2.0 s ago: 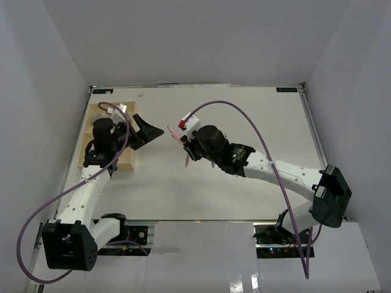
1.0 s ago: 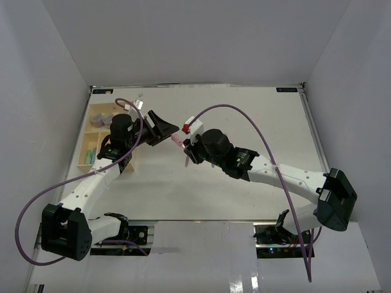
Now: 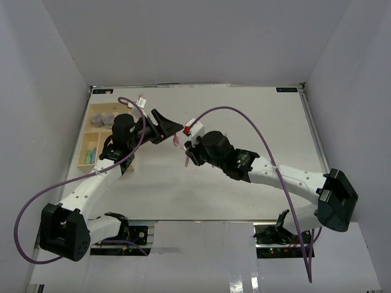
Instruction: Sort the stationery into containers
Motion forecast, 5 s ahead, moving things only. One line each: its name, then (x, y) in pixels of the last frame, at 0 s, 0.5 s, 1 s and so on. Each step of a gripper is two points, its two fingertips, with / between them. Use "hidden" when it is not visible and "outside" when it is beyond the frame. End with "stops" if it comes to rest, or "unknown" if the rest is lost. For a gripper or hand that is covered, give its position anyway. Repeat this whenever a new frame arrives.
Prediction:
pink highlighter: (180, 143) (183, 143) (184, 144) (188, 142) (192, 135) (197, 129) (200, 124) (200, 131) (198, 142) stops
robot's left gripper: (175, 131)/(183, 126) (180, 135)/(188, 130) (185, 139)/(193, 134) (185, 136)/(193, 131) (173, 129)/(186, 124) (165, 116)/(179, 113) (168, 123)/(183, 122) (168, 117)/(182, 117) (180, 122)/(189, 123) (183, 130)/(190, 132) (184, 133)/(189, 134)
robot's right gripper: (186, 152)/(190, 149) (188, 150)/(191, 147) (188, 149)/(191, 145) (191, 154)/(194, 151) (196, 152)/(199, 149) (201, 139)/(205, 135) (202, 127)/(207, 123) (202, 136)/(206, 132) (201, 148)/(204, 144) stops

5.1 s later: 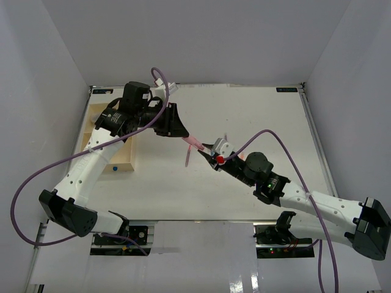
pink highlighter: (195, 143) (194, 142) (193, 140) (192, 138) (191, 130) (193, 126) (198, 133) stops
robot's left gripper: (185, 133)/(189, 134) (186, 133)/(189, 133) (185, 132)/(188, 133) (186, 133)/(188, 133) (190, 146)/(193, 146) (186, 143)/(194, 144) (176, 129)/(185, 131) (181, 122)/(188, 124) (185, 124)/(191, 125) (187, 126)/(192, 127) (188, 127)/(190, 127)
robot's right gripper: (198, 149)/(201, 144) (198, 147)/(201, 142) (197, 145)/(200, 140) (196, 143)/(198, 138) (192, 134)/(195, 129) (195, 131)/(198, 126) (204, 139)/(207, 135) (203, 140)/(207, 136) (202, 141)/(205, 136) stops

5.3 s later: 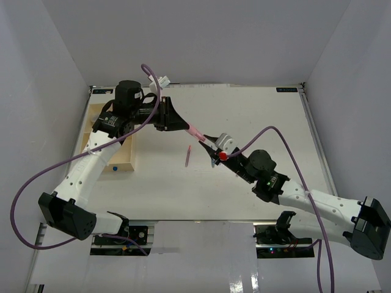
pink highlighter: (197, 134) (194, 134) (194, 134) (193, 134) (187, 132) (169, 127) (132, 129) (95, 135) hidden hidden (92, 153)
robot's left gripper: (188, 126)/(190, 127) (185, 128)/(187, 128) (186, 129)/(188, 129) (186, 130)/(188, 131) (185, 126)/(188, 127) (175, 118)/(178, 119) (125, 128)/(129, 127) (86, 137)/(89, 134) (78, 144)/(80, 141) (81, 155)/(87, 141) (89, 149)/(100, 134)
robot's right gripper: (199, 139)/(202, 135) (196, 139)/(199, 135) (196, 138)/(199, 134) (196, 139)/(199, 135) (196, 139)/(199, 134) (198, 159)/(212, 140) (203, 169)/(217, 153) (206, 176)/(219, 161) (207, 175)/(220, 159) (207, 174)/(221, 159) (213, 165)/(232, 155)

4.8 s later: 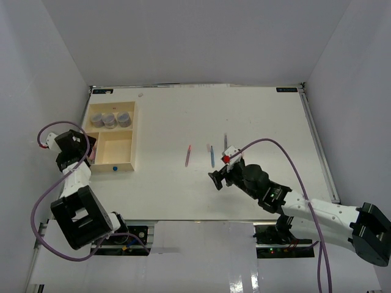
orange pen: hidden (240, 165) hidden hidden hidden (222, 150) (218, 149) (211, 149) hidden hidden (128, 148)
robot's left gripper: (81, 157)/(89, 140) (108, 140)/(124, 130) (125, 141)/(143, 134) (128, 141)/(146, 135) (154, 142)/(169, 138) (199, 147)/(213, 145) (216, 145)/(222, 145) (217, 144)/(219, 144) (143, 121)/(145, 121) (121, 138)/(123, 137) (124, 143)/(128, 142)
robot's right gripper: (209, 172)/(224, 159) (226, 159)/(245, 156) (238, 167)/(252, 168) (246, 168)/(248, 168) (242, 161)/(244, 162) (221, 156)/(222, 155) (218, 155)/(219, 155) (215, 159)/(225, 155) (222, 163)/(239, 157) (223, 168)/(240, 162) (226, 169)/(243, 163)

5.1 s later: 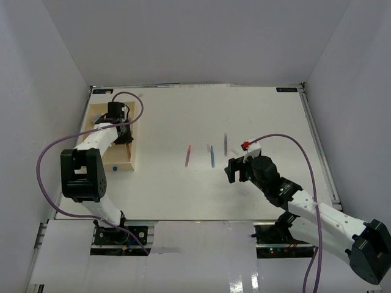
grey-purple pen: (225, 145) hidden hidden hidden hidden hidden (204, 147) (203, 149) (190, 144) (144, 144) (121, 149)
robot's left gripper: (124, 143)/(128, 142) (122, 142)/(131, 141) (110, 130)/(130, 124) (111, 127)/(130, 121) (118, 125)/(136, 120) (145, 127)/(160, 123) (187, 138)/(201, 136) (205, 142)/(207, 142) (194, 139)/(197, 139) (123, 128)/(125, 127) (119, 143)/(123, 142)
robot's right gripper: (225, 168)/(242, 162) (224, 163)/(242, 157) (219, 148)/(234, 144) (223, 146)/(230, 145) (225, 148)/(226, 147) (219, 139)/(220, 139) (203, 154)/(205, 153) (203, 153)/(205, 153) (199, 157)/(216, 151) (210, 167)/(226, 160) (214, 170)/(231, 162)

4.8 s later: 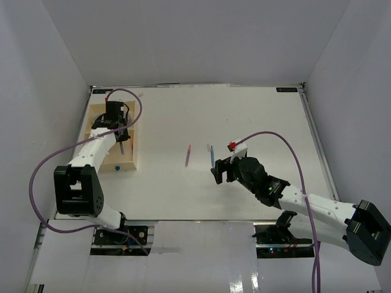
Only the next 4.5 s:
grey-purple pen: (121, 145) (122, 154) (111, 157) hidden hidden hidden (112, 159) stops
blue pen: (212, 156) (212, 156) (212, 156) hidden hidden hidden (208, 142) stops
robot's left gripper: (118, 139)/(121, 138) (117, 143)/(128, 141) (115, 125)/(133, 120) (127, 135)/(145, 131) (130, 133)/(147, 130) (146, 137)/(159, 134) (186, 139)/(197, 142) (203, 139)/(214, 144) (211, 140)/(215, 143) (213, 141)/(215, 143)
robot's right gripper: (211, 169)/(228, 161) (217, 171)/(234, 163) (211, 166)/(229, 160) (210, 164)/(220, 161) (214, 162)/(217, 162) (223, 163)/(225, 163) (210, 151)/(211, 150) (205, 151)/(206, 150) stops

